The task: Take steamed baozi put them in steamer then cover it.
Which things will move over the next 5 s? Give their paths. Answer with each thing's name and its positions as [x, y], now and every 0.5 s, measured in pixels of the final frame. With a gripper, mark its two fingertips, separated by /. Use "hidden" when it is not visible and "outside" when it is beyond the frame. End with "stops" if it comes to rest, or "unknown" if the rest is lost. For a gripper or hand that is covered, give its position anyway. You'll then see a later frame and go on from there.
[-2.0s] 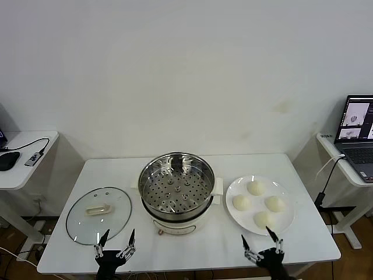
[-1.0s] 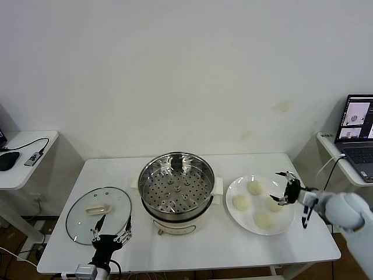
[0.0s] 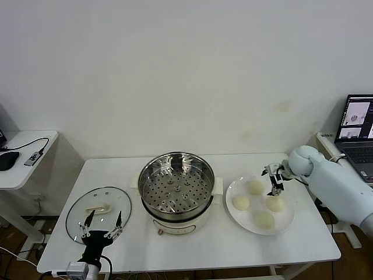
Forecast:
white baozi: [255, 187] [255, 187] [255, 186] [254, 178] [253, 169] [234, 164] [204, 160] [183, 161] [178, 167] [175, 169] [175, 170]
robot's left gripper: [92, 198]/[118, 200] [90, 197]/[116, 199] [88, 197]/[115, 198] [88, 196]/[115, 198] [94, 195]/[120, 197] [94, 194]/[120, 196] [90, 194]/[116, 195] stops
robot's right gripper: [261, 169]/[266, 188] [256, 171]/[261, 189] [256, 174]/[260, 189] [256, 173]/[259, 185] [253, 154]/[256, 167] [225, 135]/[230, 148] [187, 144]/[196, 155] [174, 153]/[186, 160] [169, 160]/[182, 165] [166, 158]/[185, 165] [186, 143]/[203, 157]

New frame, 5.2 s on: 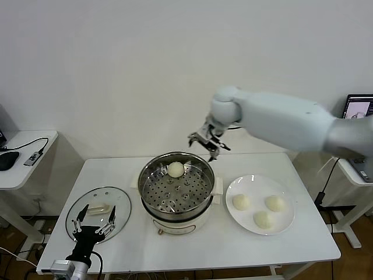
white baozi: [241, 202] [241, 202] [241, 202] [241, 202] [241, 202] [240, 200] [231, 184] [220, 165] [190, 163] [165, 173] [155, 183]
robot's left gripper: [87, 193]/[113, 195] [84, 194]/[110, 196] [80, 193]/[107, 195] [78, 194]/[105, 196] [77, 194]/[104, 196] [79, 193]/[106, 195] stops
robot's right gripper: [206, 143]/[221, 161] [246, 162]/[255, 183] [250, 177]/[256, 197] [244, 183]/[249, 203] [241, 186]/[245, 204] [241, 187]/[245, 200] [247, 171]/[250, 185] [221, 145]/[223, 161] [180, 152]/[180, 168] [160, 165]/[159, 180] [158, 168]/[157, 187]

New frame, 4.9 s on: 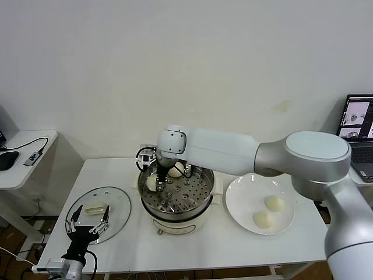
white baozi: [264, 219] [264, 219] [264, 219] [264, 219] [264, 219] [264, 219] [263, 210] [262, 198] [247, 192] [216, 190] [184, 188]
robot's right gripper: [158, 169]/[157, 186] [172, 162]/[174, 184] [224, 163]/[230, 185] [261, 180]/[271, 203] [267, 194]/[276, 216] [262, 201]/[270, 223] [262, 205]/[267, 221] [264, 194]/[268, 209] [242, 157]/[246, 172] [196, 151]/[204, 166] [168, 176]/[181, 188]

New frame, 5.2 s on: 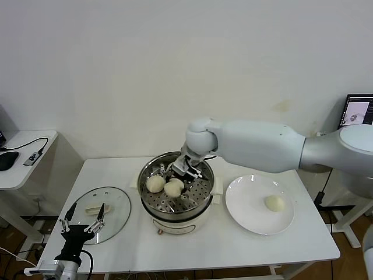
white baozi: [174, 188] [173, 194] [173, 198] stops
white baozi: [275, 203] [275, 203] [275, 203] [275, 203] [275, 203] [275, 203] [275, 203] [274, 202] [272, 194] [254, 172] [216, 160]
robot's right gripper: [166, 181]/[181, 190] [166, 190]/[182, 197] [168, 178]/[189, 190] [213, 157]/[227, 177] [262, 169]/[270, 191] [279, 183]/[286, 203] [276, 185]/[282, 205] [274, 190]/[278, 204] [276, 183]/[280, 198] [254, 154]/[257, 170] [214, 147]/[216, 163]

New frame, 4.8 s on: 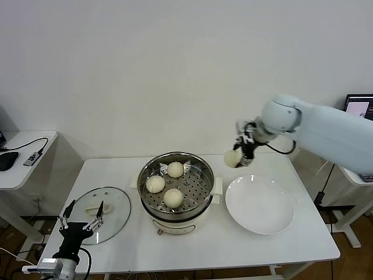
white baozi: [233, 158] [203, 165] [192, 176] stops
robot's left gripper: [73, 188]/[101, 190] [71, 189]/[100, 190] [70, 188]/[99, 189] [70, 188]/[98, 189] [70, 188]/[98, 189] [69, 191]/[97, 192] [62, 196]/[92, 197] [48, 200]/[71, 211] [68, 191]/[78, 205] [84, 187]/[91, 202] [88, 183]/[94, 198]
robot's right gripper: [230, 145]/[232, 161] [197, 155]/[199, 171] [191, 165]/[192, 181] [192, 163]/[192, 181] [195, 154]/[193, 175] [202, 143]/[192, 164] [236, 140]/[216, 154] [300, 170]/[274, 174] [334, 197]/[305, 196] [340, 207]/[310, 204] [340, 211]/[310, 209]

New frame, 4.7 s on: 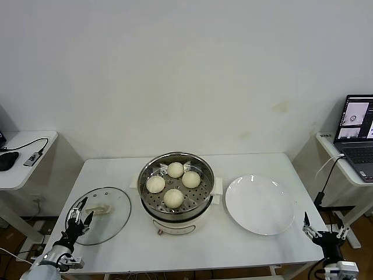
glass lid with cream handle: [99, 216] [99, 216] [99, 216] [96, 216] [85, 206] [73, 192] [117, 184] [157, 178] [173, 181] [176, 181] [176, 182]
robot's left gripper: [86, 186]/[92, 201] [90, 182]/[96, 196] [92, 179]/[96, 191] [94, 186]/[95, 188] [82, 176]/[83, 177] [69, 159]/[69, 160] [112, 149]/[113, 150] [152, 144]/[153, 146] [170, 147]/[170, 148] [176, 148]/[176, 149] [176, 150]/[176, 152]
robot's right gripper: [340, 208]/[311, 206] [339, 213]/[309, 210] [334, 214]/[305, 212] [333, 213]/[304, 212] [325, 211]/[297, 211] [318, 210]/[290, 211] [310, 211]/[284, 212] [302, 212]/[276, 214] [298, 212]/[273, 215] [295, 213]/[270, 216] [294, 213]/[269, 216]

